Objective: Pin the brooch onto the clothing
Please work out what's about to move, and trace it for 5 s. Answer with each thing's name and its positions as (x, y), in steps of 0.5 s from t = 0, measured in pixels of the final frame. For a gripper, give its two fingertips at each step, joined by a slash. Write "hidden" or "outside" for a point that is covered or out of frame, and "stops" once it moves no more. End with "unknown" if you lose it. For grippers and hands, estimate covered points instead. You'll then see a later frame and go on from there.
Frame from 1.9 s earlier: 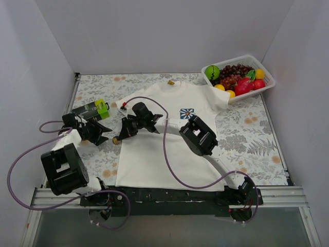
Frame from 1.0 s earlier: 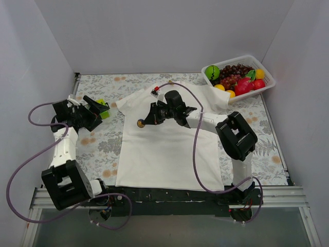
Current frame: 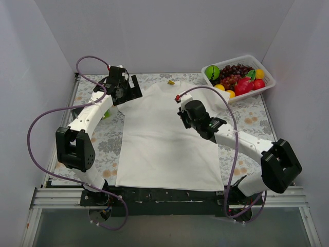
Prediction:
round brooch: hidden hidden (175, 109) (169, 116) (165, 118) (162, 119) (161, 119) (161, 119) (160, 111) (159, 102) (154, 98)
robot's left gripper: (124, 101)/(141, 95) (122, 104)/(139, 98) (123, 108)/(139, 103) (127, 112)/(143, 106) (142, 109)/(154, 106) (153, 114)/(157, 112) (157, 119)/(159, 117) (160, 119)/(160, 119) (160, 113)/(160, 113) (158, 101)/(159, 101) (153, 98)/(153, 98)
robot's right gripper: (183, 117)/(183, 117) (183, 112)/(183, 112) (176, 111)/(176, 111) (168, 118)/(168, 118) (162, 121)/(162, 121) (161, 122)/(161, 122) (160, 122)/(160, 122) (161, 122)/(161, 122) (162, 124)/(161, 118) (166, 128)/(168, 119) (160, 128)/(172, 116)

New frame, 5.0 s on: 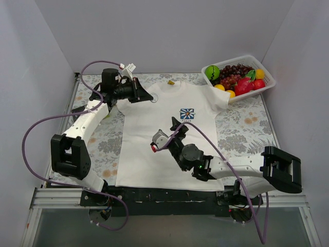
round brooch: (154, 97) (150, 96) (148, 102) (147, 106) (150, 111) (153, 111) (153, 110) (156, 112) (160, 116) (162, 121) (164, 126)
robot's left gripper: (152, 97)/(153, 97) (149, 96)/(149, 96) (148, 102)/(148, 102) (146, 106)/(146, 106) (149, 112)/(150, 112) (151, 113)/(152, 113) (152, 110)/(152, 110) (150, 102)/(158, 105) (154, 104)/(161, 111) (164, 117)/(168, 123) (166, 122)/(167, 124)
robot's right gripper: (159, 129)/(171, 117) (165, 125)/(178, 113) (175, 118)/(186, 110) (176, 121)/(181, 118) (170, 117)/(173, 114) (156, 115)/(158, 113) (155, 111)/(155, 111) (158, 115)/(158, 115) (162, 118)/(162, 118) (165, 128)/(165, 128) (166, 126)/(166, 126)

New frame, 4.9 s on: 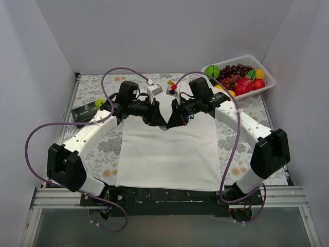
round brooch: (164, 127) (166, 126) (166, 121) (165, 118) (164, 116) (164, 115) (165, 119) (165, 120) (165, 119) (166, 115) (165, 111)
robot's left gripper: (165, 122)/(167, 124) (168, 121)/(168, 122) (166, 118)/(166, 118) (162, 110)/(162, 110) (163, 111)/(164, 111) (160, 106)/(166, 110) (160, 113)/(163, 117) (161, 119)/(162, 122) (163, 119)/(163, 120) (164, 118)/(164, 118) (163, 113)/(163, 113)
robot's right gripper: (166, 126)/(166, 126) (168, 124)/(169, 121) (170, 117)/(175, 110) (168, 114)/(170, 111) (166, 114)/(166, 114) (165, 114)/(165, 114) (166, 119)/(166, 119) (167, 120)/(167, 120) (166, 118)/(166, 118) (168, 121)/(170, 111) (166, 114)/(166, 109)

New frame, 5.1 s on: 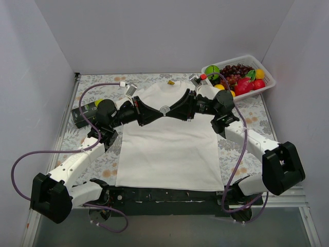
round brooch: (165, 111) (165, 111) (164, 106) (164, 105) (167, 108) (173, 109) (175, 104) (176, 107) stops
robot's left gripper: (163, 113)/(163, 114) (164, 114)/(164, 114) (163, 108)/(164, 109) (163, 108)/(163, 108) (164, 112)/(165, 112) (170, 113)/(170, 114) (173, 106)/(174, 107) (174, 110)/(174, 110) (175, 112)/(176, 113) (176, 111)/(177, 113) (169, 105)/(171, 109)
robot's right gripper: (166, 113)/(166, 110) (165, 112)/(165, 112) (164, 106)/(164, 106) (163, 107)/(163, 107) (164, 110)/(164, 110) (167, 120)/(174, 107) (175, 121)/(184, 105) (183, 110)/(189, 99) (182, 108)/(182, 101) (180, 107)/(180, 107) (179, 108)/(179, 108)

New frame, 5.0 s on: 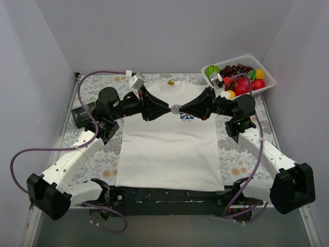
round brooch: (176, 109) (176, 109) (177, 109) (176, 108) (169, 107) (160, 107) (158, 107) hidden hidden hidden hidden
robot's left gripper: (169, 105)/(171, 109) (172, 107)/(173, 111) (174, 107)/(175, 109) (175, 108)/(175, 108) (167, 108)/(168, 108) (158, 107)/(159, 107) (155, 102)/(156, 102) (147, 96)/(147, 97) (143, 101)/(143, 102) (145, 104)/(146, 105) (150, 105)/(151, 106)
robot's right gripper: (179, 108)/(179, 108) (179, 108)/(179, 108) (179, 108)/(179, 108) (179, 111)/(180, 104) (180, 116)/(186, 106) (179, 114)/(187, 107) (189, 116)/(199, 113) (191, 118)/(203, 116) stops

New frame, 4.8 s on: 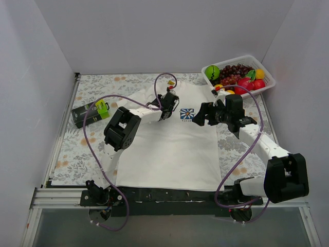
white T-shirt: (171, 133) (172, 134) (173, 135) (174, 135) (175, 137) (176, 140) (177, 142) stops
robot's left gripper: (149, 106)/(149, 106) (156, 104)/(157, 105) (157, 96)/(158, 97) (157, 96)/(157, 96) (153, 96)/(153, 96) (157, 100)/(158, 100) (159, 102)/(159, 102) (158, 103)/(159, 104) stops
robot's right gripper: (192, 119)/(204, 117) (192, 121)/(203, 119) (191, 122)/(201, 120) (189, 123)/(199, 122) (184, 121)/(193, 119) (178, 110)/(183, 102) (171, 108)/(171, 99) (164, 108)/(163, 98) (163, 106)/(162, 99) stops

